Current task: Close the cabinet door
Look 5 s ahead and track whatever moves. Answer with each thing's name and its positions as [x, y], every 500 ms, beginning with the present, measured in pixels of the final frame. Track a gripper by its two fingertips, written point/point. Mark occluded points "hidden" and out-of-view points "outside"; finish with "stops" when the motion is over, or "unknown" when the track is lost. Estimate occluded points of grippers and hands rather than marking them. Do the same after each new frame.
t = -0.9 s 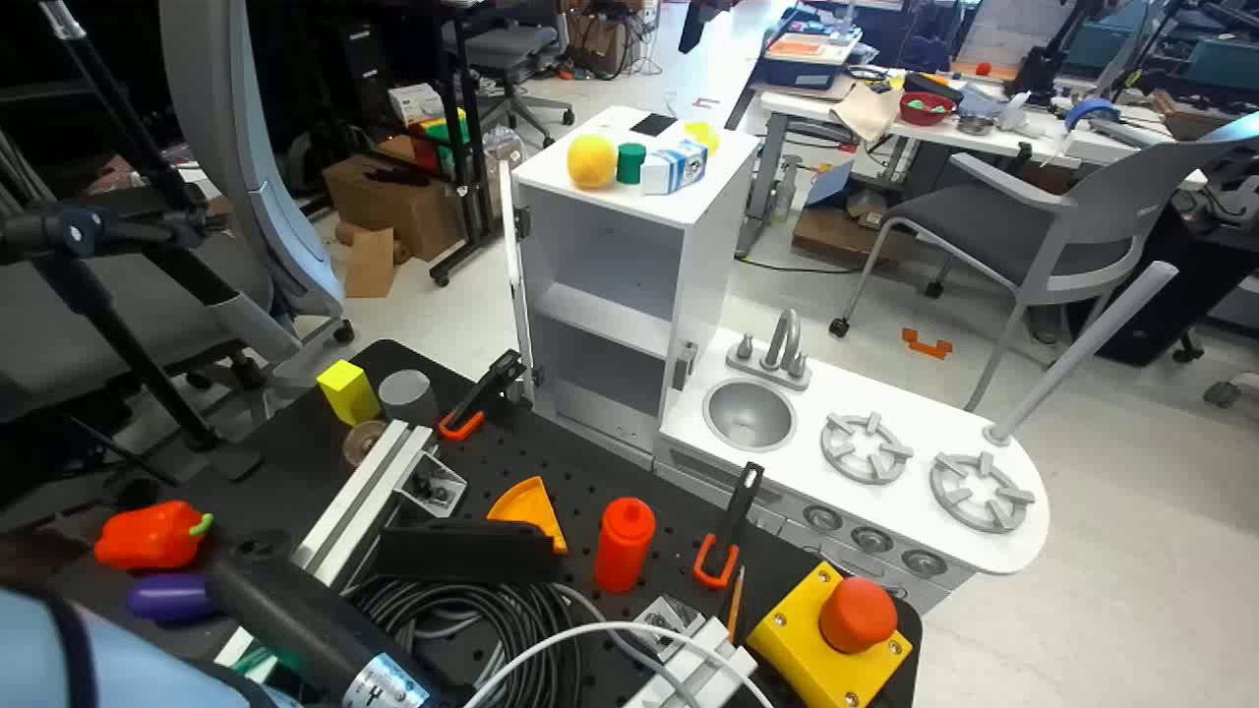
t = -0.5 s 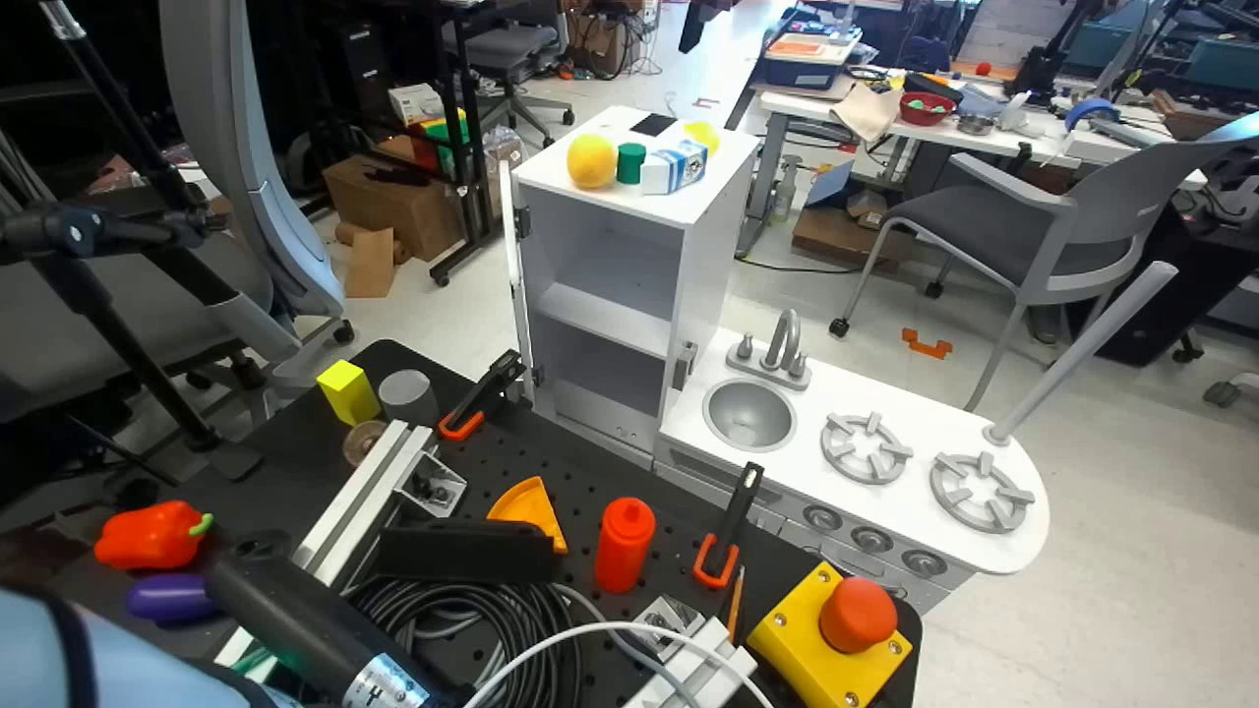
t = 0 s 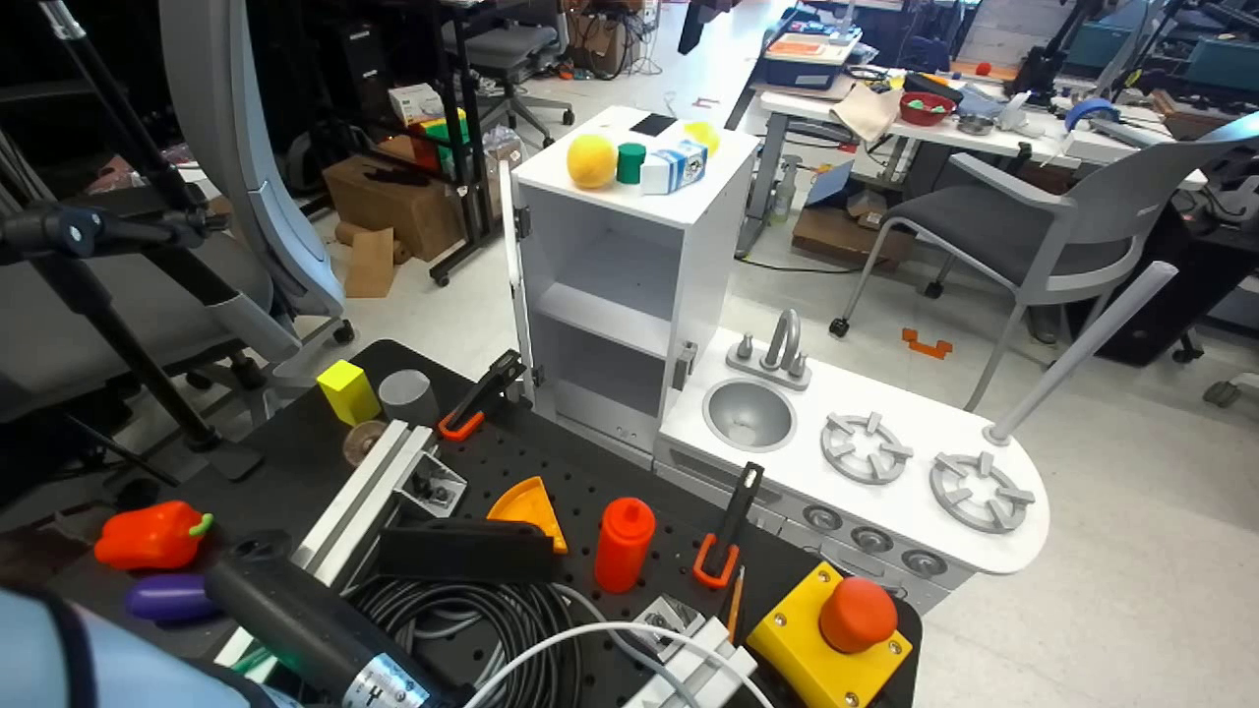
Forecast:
white toy fridge door: [517, 285] [517, 285] [517, 285] [517, 285] [517, 285] [517, 285] [527, 291] [543, 299] [565, 309] [584, 309] [596, 309]
gripper: [684, 47]/outside [675, 173]/[587, 132] [660, 239]/[575, 209] [642, 240]/[557, 214] [606, 248]/[517, 226] [597, 283]/[520, 279] [615, 290]/[542, 292] [647, 287]/[573, 288] [692, 283]/[619, 275] [694, 239]/[628, 222] [695, 237]/[627, 226]

